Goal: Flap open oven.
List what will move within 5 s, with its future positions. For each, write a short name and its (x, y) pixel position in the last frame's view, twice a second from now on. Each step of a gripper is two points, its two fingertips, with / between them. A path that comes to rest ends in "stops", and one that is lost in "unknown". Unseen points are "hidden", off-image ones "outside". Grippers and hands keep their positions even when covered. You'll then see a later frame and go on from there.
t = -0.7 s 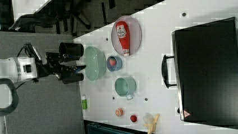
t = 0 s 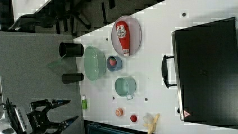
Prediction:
blue oven door with black handle: (174, 71) (174, 71) (174, 71) (174, 71) (174, 71) (174, 71) (172, 71) (171, 71) (167, 70) stops
black robot gripper: (70, 101)/(78, 117) (98, 93)/(101, 105) (126, 85)/(124, 94) (152, 78)/(145, 84) (163, 77)/(156, 81) (173, 76)/(167, 77) (171, 75)/(167, 76) (168, 74)/(165, 74) (161, 73)/(159, 73) stops

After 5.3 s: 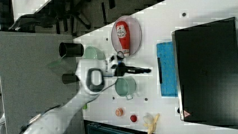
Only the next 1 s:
black robot gripper: (151, 70)/(150, 71) (121, 73)/(120, 74) (91, 76)/(91, 77)

